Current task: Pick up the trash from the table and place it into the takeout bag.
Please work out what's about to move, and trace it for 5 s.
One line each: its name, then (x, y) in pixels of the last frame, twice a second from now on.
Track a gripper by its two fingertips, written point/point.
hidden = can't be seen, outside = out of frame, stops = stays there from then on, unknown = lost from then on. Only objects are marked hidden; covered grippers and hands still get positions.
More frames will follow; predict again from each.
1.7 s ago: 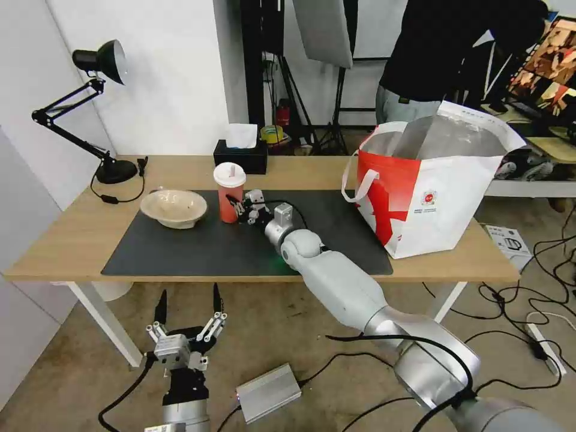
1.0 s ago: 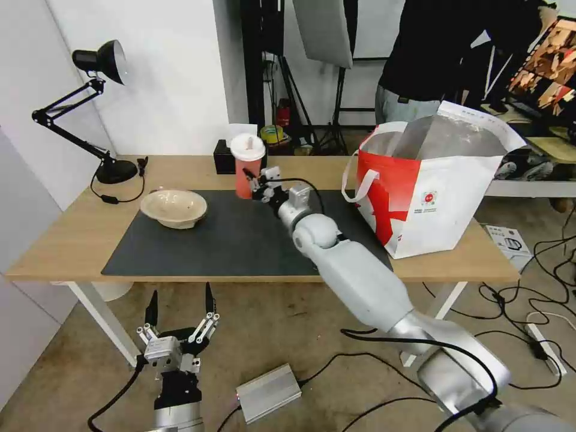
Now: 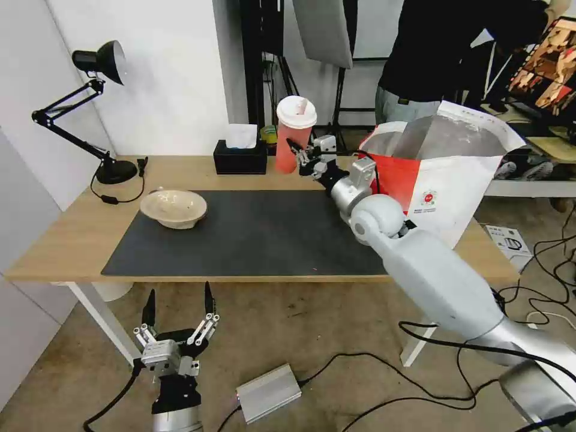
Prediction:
pink drink cup with white lid: (293, 134) (328, 121) (363, 108) (392, 95) (416, 83) (423, 98) (421, 117) (412, 131) (402, 150) (396, 162) hidden
robot's left gripper: (152, 294)/(208, 285) (155, 295)/(210, 285) (164, 294)/(218, 286) (154, 293)/(210, 283) stops
robot's right gripper: (291, 139)/(290, 139) (319, 130)/(318, 130) (362, 114)/(361, 114) (393, 93)/(392, 94) (411, 88)/(411, 88) (420, 103)/(419, 103) (418, 121)/(417, 121) (413, 129)/(403, 130) (425, 128)/(394, 132) (433, 134)/(395, 144) (438, 137)/(398, 149)

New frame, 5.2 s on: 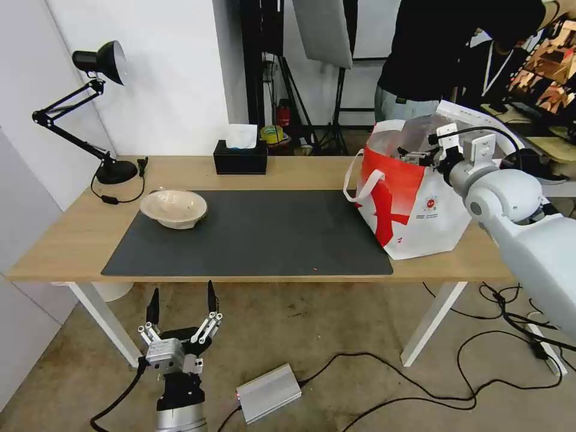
robot's right gripper: (439, 137)/(399, 149) (450, 116)/(406, 124) (465, 106)/(417, 106) (464, 131)/(416, 125) (442, 165)/(390, 163) (404, 226)/(356, 229) (391, 253)/(345, 261) (392, 263)/(346, 270) (400, 273)/(353, 277) (403, 281)/(356, 282) (402, 282)/(356, 284)

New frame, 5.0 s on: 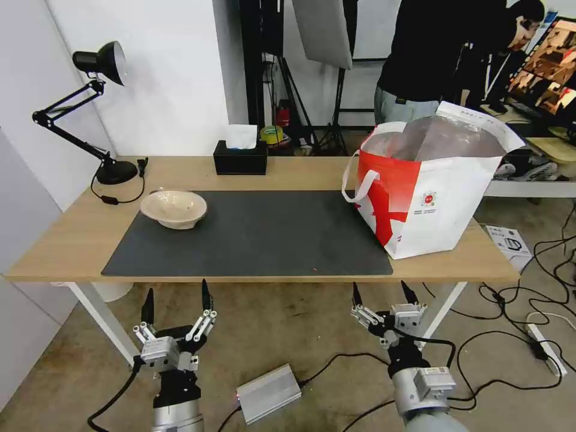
robot's left gripper: (152, 294)/(206, 284) (132, 279)/(182, 261) (140, 271)/(175, 246) (144, 260)/(169, 232) (153, 255)/(171, 223) (147, 261)/(165, 228) (155, 256)/(172, 224) (157, 251)/(174, 220) (154, 248)/(172, 215) (154, 237)/(171, 204) (161, 233)/(177, 202)

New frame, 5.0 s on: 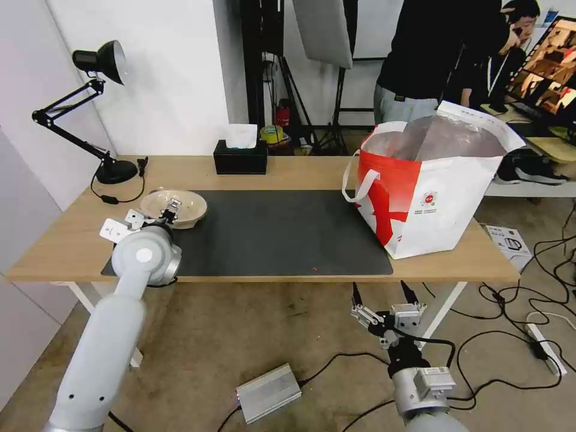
beige takeout bowl: (174, 209) (174, 209) (174, 209) (174, 209) (174, 209) (177, 206) (184, 200) (190, 198) (201, 183) (223, 154) (261, 118)
robot's left gripper: (160, 234)/(176, 202) (169, 230)/(185, 199) (173, 227)/(188, 196) (168, 228)/(183, 197) (171, 228)/(185, 198) (174, 221)/(185, 199) (182, 213)/(185, 207) (182, 214)/(182, 214) (189, 200)/(189, 200) (211, 175)/(211, 175) (248, 137)/(248, 137)

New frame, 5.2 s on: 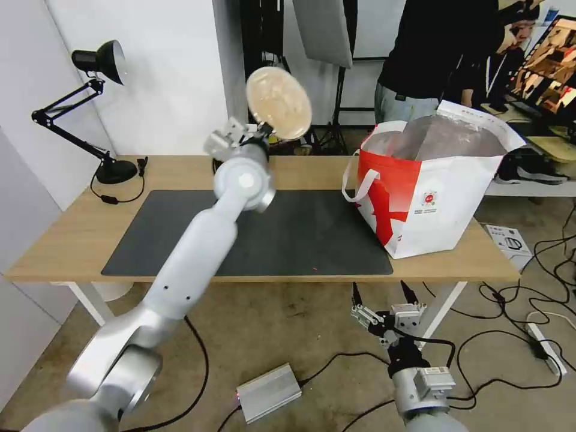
beige takeout bowl: (279, 104) (326, 67) (373, 59) (401, 77) (407, 106) (406, 125) (407, 134) hidden hidden hidden hidden
robot's left gripper: (265, 124)/(265, 124) (311, 90)/(311, 90) (353, 79)/(353, 79) (380, 94)/(380, 94) (384, 122)/(384, 122) (379, 141)/(380, 141) (387, 145)/(387, 145) (389, 133)/(405, 133) (378, 129)/(418, 129) (340, 112)/(383, 114) (279, 134)/(320, 130)

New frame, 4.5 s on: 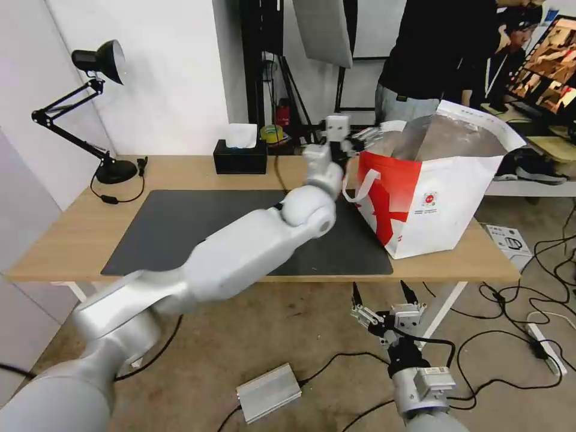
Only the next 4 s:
robot's left gripper: (340, 112)/(383, 114) (279, 134)/(320, 130) (220, 178)/(259, 173) (171, 221)/(219, 215) (119, 257)/(178, 250) (139, 293)/(195, 285) (146, 294)/(202, 286) (139, 288)/(196, 281) (139, 288)/(196, 281)

